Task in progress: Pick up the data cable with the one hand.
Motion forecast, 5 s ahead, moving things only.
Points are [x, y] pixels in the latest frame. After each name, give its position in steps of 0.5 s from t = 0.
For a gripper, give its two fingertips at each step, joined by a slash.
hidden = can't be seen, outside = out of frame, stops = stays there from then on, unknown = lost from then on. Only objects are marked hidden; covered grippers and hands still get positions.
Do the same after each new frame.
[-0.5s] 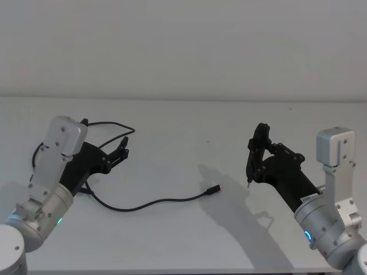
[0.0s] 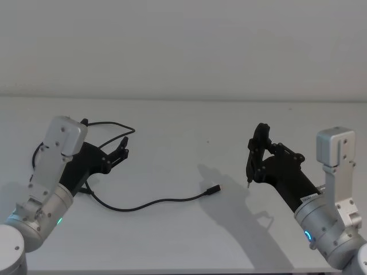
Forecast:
robot's left gripper: [86, 118]/[124, 137] [86, 118]/[124, 137] [100, 121]/[136, 142] [121, 130]/[152, 156] [135, 139]/[157, 170] [144, 147]/[158, 181] [152, 159]/[163, 193] [152, 169]/[162, 201] [151, 175]/[160, 205] [152, 177]/[162, 207] [154, 178]/[165, 208]

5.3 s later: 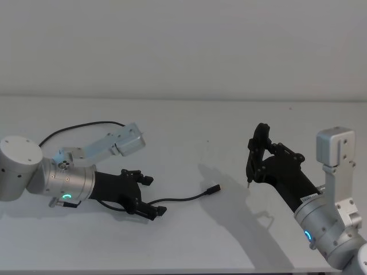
black data cable: [119, 167] [119, 167] [118, 167] [116, 165] [116, 163] [116, 160] [116, 160] [116, 157] stops
black test pen: [256, 153] [256, 153] [256, 153] [256, 152] [255, 143] [252, 125] [247, 120] [243, 120] [241, 120] [240, 121] [239, 122]
robot's left gripper: [154, 180]/[165, 209] [155, 183]/[165, 207] [157, 189]/[162, 200] [157, 193]/[158, 195] [159, 189]/[159, 192] [158, 182]/[158, 184] [157, 180]/[158, 182] stops
robot's right gripper: [251, 139]/[262, 136] [251, 139]/[262, 136] [251, 139]/[262, 136] [251, 139]/[262, 136] [251, 130]/[262, 127] [247, 110]/[258, 107] [245, 104]/[255, 102] [242, 106]/[252, 105] [240, 106]/[250, 105] [238, 107]/[248, 106] [237, 109]/[247, 108]

